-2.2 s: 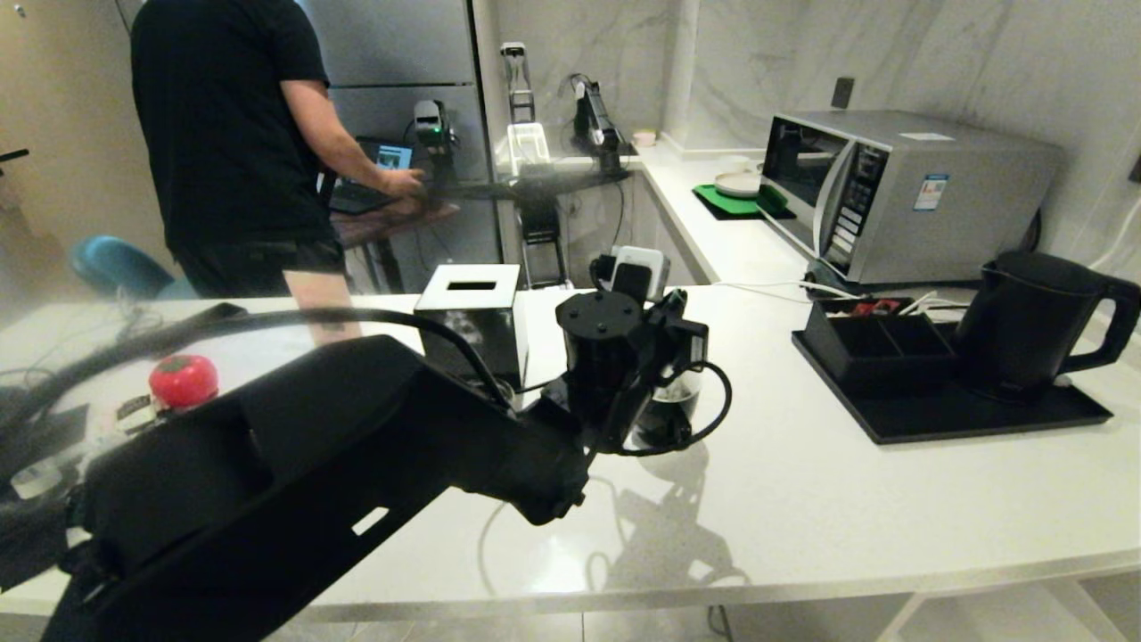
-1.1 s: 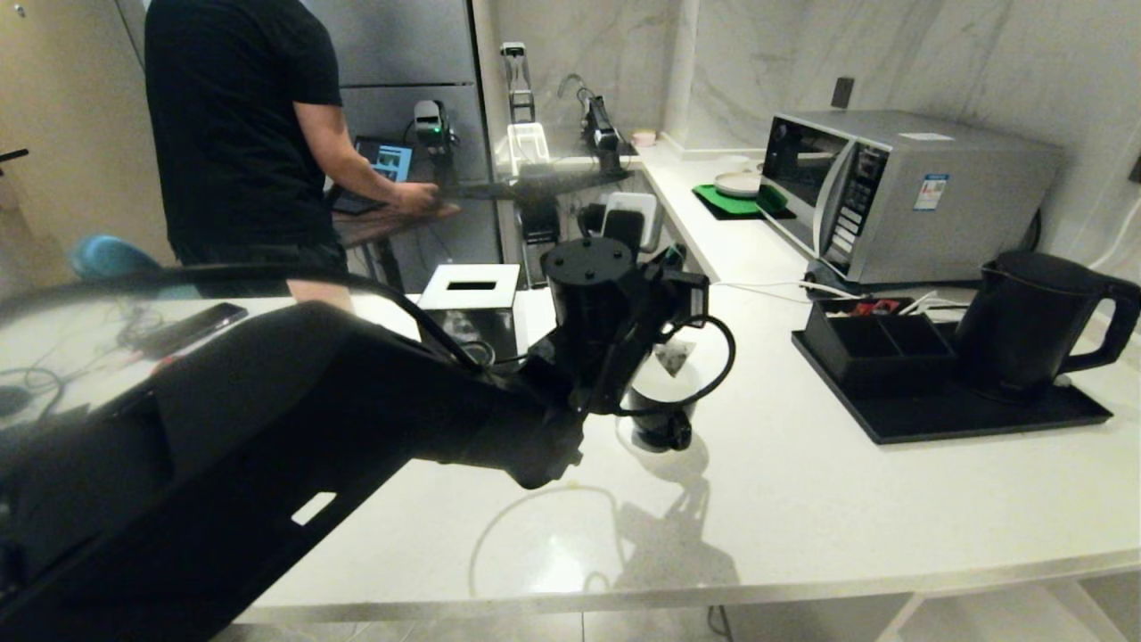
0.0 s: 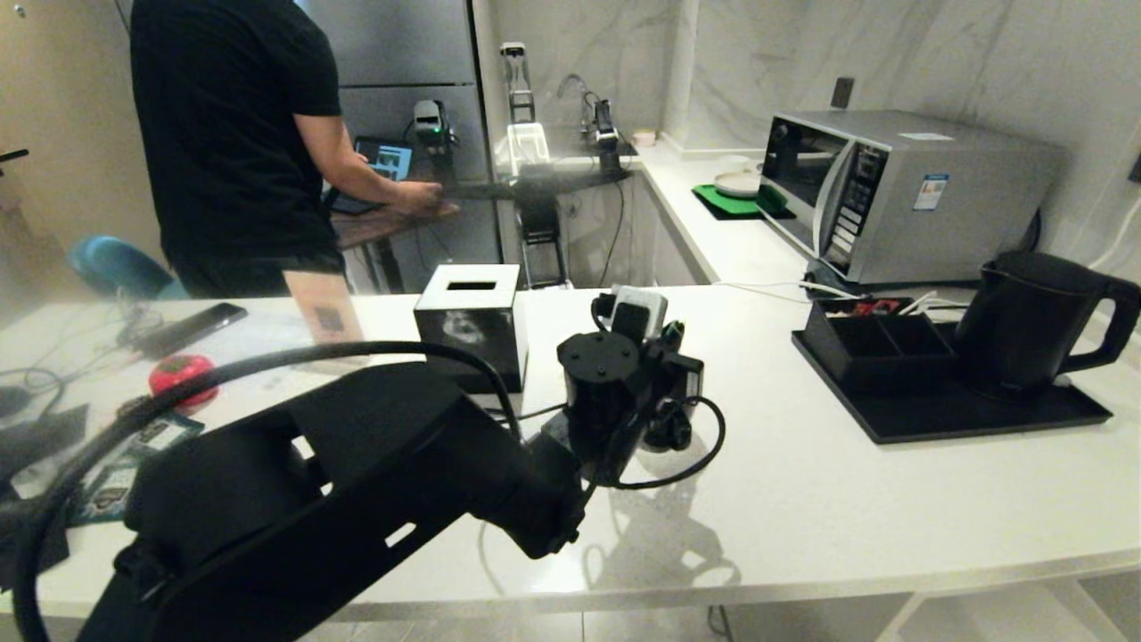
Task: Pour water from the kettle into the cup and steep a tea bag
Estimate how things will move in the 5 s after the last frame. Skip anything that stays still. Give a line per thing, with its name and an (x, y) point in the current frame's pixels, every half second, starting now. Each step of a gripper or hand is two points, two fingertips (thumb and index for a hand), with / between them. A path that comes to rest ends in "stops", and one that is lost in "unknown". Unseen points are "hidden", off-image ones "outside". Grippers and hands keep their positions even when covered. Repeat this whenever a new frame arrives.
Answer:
pyramid tea bag: hidden hidden hidden (679, 362) (684, 355) (678, 360) hidden hidden (661, 389) (657, 370) (663, 323)
person's right hand: (437, 185)/(440, 198) (423, 175)/(427, 186) (409, 165)/(417, 179) (397, 161)/(409, 176) (387, 171)/(403, 173) (390, 167)/(406, 172) (395, 143)/(413, 159) (372, 111)/(394, 120) (355, 96)/(372, 115) (365, 121)/(375, 139) (377, 145)/(386, 162)
robot's left gripper: (674, 322)/(676, 322) (677, 331)/(679, 332) (681, 293)/(683, 293) (684, 244)/(686, 244) (683, 234)/(685, 235) (683, 260)/(685, 261) (680, 298)/(682, 299) (674, 319)/(676, 320) (657, 295)/(659, 295) (650, 264)/(652, 264) (659, 205)/(661, 205)

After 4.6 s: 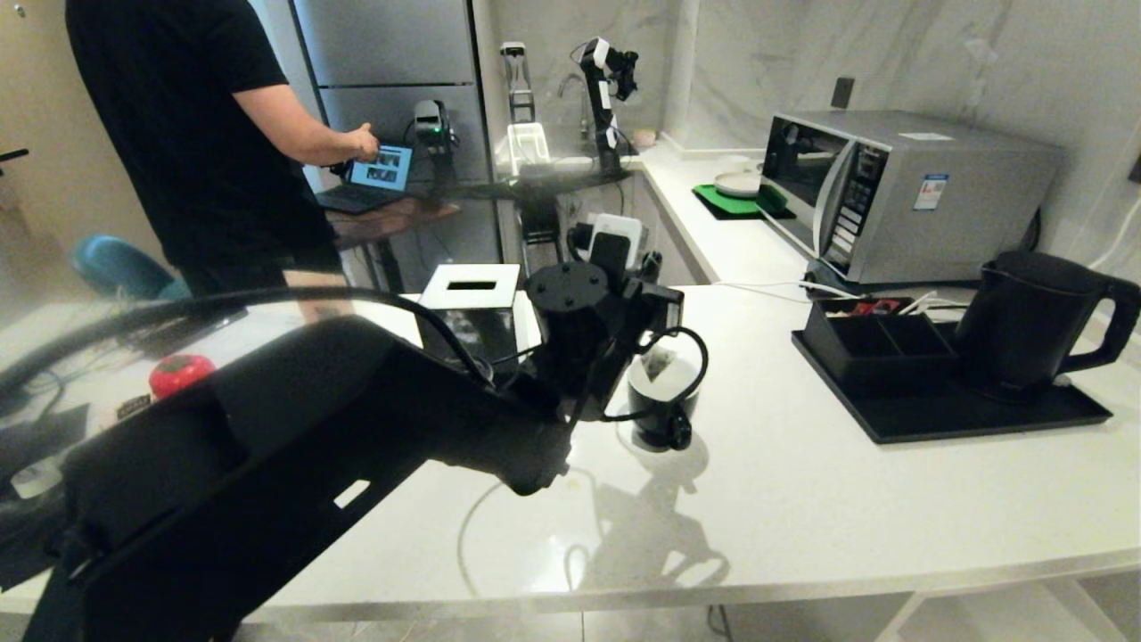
pyramid tea bag: (656, 366) (664, 312) (600, 264) (514, 236) (457, 242) (441, 255) (439, 268) (442, 269) (446, 267) (452, 270) (458, 276)
person's right hand: (367, 127)/(376, 144) (379, 150)/(388, 166) (390, 157)/(396, 173) (378, 164)/(384, 178) outside outside outside outside (360, 107)/(371, 119) (353, 122)/(361, 134) (340, 146)/(346, 159)
robot's left gripper: (652, 253)/(654, 254) (657, 194)/(659, 194) (593, 129)/(595, 129) (501, 115)/(503, 115) (464, 136)/(466, 136) (445, 161)/(447, 161) (422, 181)/(424, 181) (417, 190)/(419, 190) (425, 185)/(427, 185) (437, 176)/(439, 176) (445, 186)/(446, 187)

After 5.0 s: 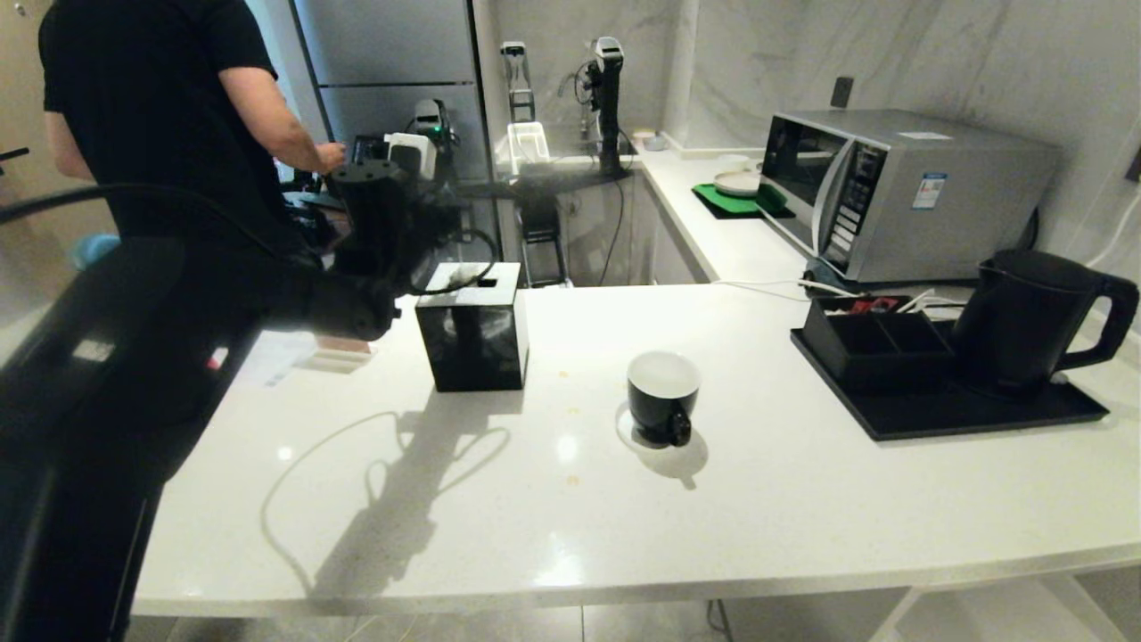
person's right hand: (340, 146)/(346, 159) (332, 165)/(336, 179) (333, 166)/(338, 180) (335, 167)/(341, 180) (338, 168)/(345, 181) (343, 173)/(350, 189) (360, 250)/(360, 271) (326, 246)/(348, 262) (346, 212)/(357, 224) (329, 157)/(343, 166) (278, 93)/(298, 105)
robot's left gripper: (445, 186)/(446, 187) (452, 196)/(454, 196) (453, 211)/(455, 212) (455, 217)/(457, 217) (456, 217)/(457, 217) (439, 215)/(474, 218) (426, 209)/(482, 213) (418, 194)/(483, 198) (408, 168)/(480, 171) (414, 155)/(460, 156) (423, 121)/(425, 121)

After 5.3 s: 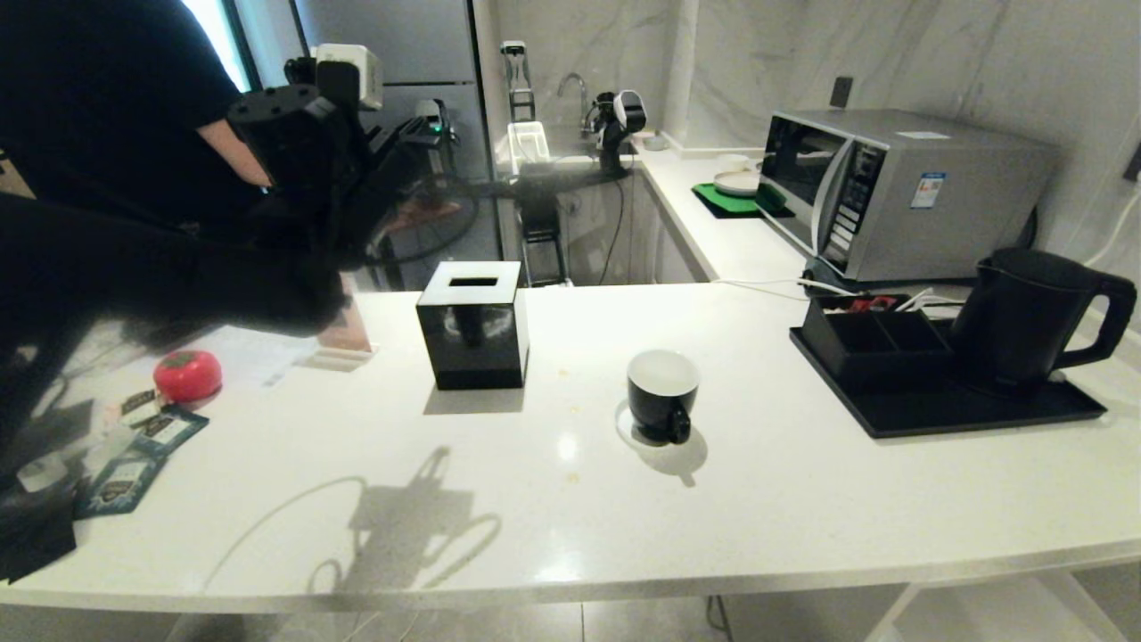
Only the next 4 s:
person's right hand: outside outside outside (289, 191)/(294, 202) (286, 207)/(292, 219) (290, 211)/(295, 223) (294, 213)/(299, 226) (297, 217)/(301, 230) (300, 221)/(303, 234)
robot's left gripper: (416, 116)/(418, 116) (364, 153)/(367, 153) (157, 295)/(160, 295) (53, 570)/(57, 570) outside outside stops

